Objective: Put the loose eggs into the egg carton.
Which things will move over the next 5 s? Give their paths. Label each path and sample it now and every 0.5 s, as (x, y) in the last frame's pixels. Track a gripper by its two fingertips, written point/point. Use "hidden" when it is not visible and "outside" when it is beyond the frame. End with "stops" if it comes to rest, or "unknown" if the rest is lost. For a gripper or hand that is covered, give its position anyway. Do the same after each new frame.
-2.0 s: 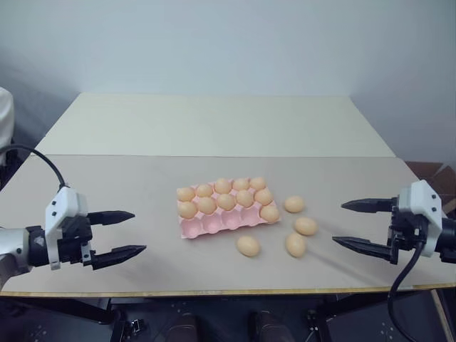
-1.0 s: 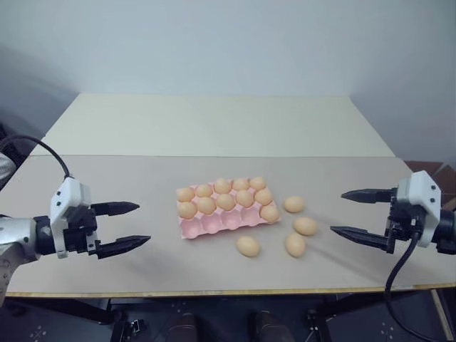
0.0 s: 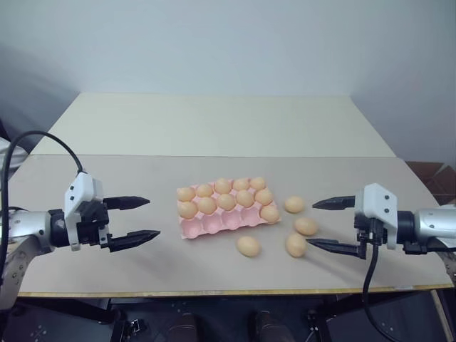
brown egg: (296, 245) (295, 245) (295, 245) (294, 247) (269, 223) (247, 205) (247, 212) stops
left gripper: (150, 202)/(160, 232) (150, 204)/(160, 235) (149, 207)/(159, 238) (148, 209)/(158, 240) (149, 207)/(159, 238) (149, 205)/(160, 236) (142, 201)/(152, 232) (129, 196)/(139, 226) (130, 196)/(139, 227) (134, 194)/(143, 226) (139, 196)/(147, 227)
right gripper: (312, 207)/(306, 240) (304, 215)/(301, 248) (297, 223)/(297, 255) (288, 235)/(291, 260) (264, 210)/(263, 234) (244, 192)/(241, 215) (272, 189)/(267, 220) (324, 193)/(316, 226) (324, 206)/(320, 241) (291, 202)/(288, 238) (241, 234)/(239, 266)

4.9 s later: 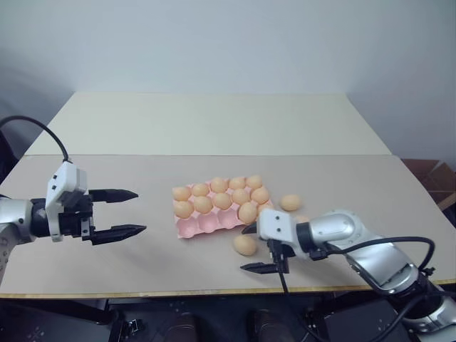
brown egg: (244, 245) (241, 252) (236, 238) (231, 223) (228, 217) (226, 217) (226, 217) (225, 217) (225, 217) hidden (225, 217)
brown egg: (301, 224) (301, 224) (301, 224) (301, 224) (301, 224) (300, 224) (297, 221) (293, 218) (242, 201) (205, 215) (205, 221)
right gripper: (242, 232)/(240, 267) (237, 242)/(234, 262) (257, 215)/(251, 240) (278, 188)/(268, 217) (319, 191)/(309, 222) (348, 205)/(337, 234) (322, 206)/(314, 228) (297, 207)/(290, 222) (236, 191)/(230, 206) (200, 204)/(194, 221) (234, 174)/(223, 202)

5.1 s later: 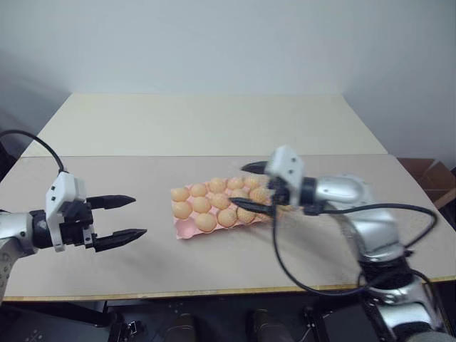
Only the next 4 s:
brown egg: (286, 202) (286, 202) (286, 202) (285, 201) (286, 198) (270, 190) (205, 208) (184, 221) (182, 225)
left gripper: (136, 199)/(147, 230) (133, 182)/(146, 211) (136, 176)/(142, 208) (133, 173)/(141, 205) (133, 177)/(141, 209) (127, 183)/(137, 214) (111, 198)/(124, 228) (112, 196)/(126, 227) (125, 193)/(137, 222)
right gripper: (241, 168)/(229, 199) (333, 197)/(325, 228) (337, 200)/(329, 231) (313, 192)/(304, 221) (287, 186)/(277, 208) (271, 181)/(262, 198) (206, 198)/(199, 218) (189, 212)/(182, 232) (243, 179)/(233, 209)

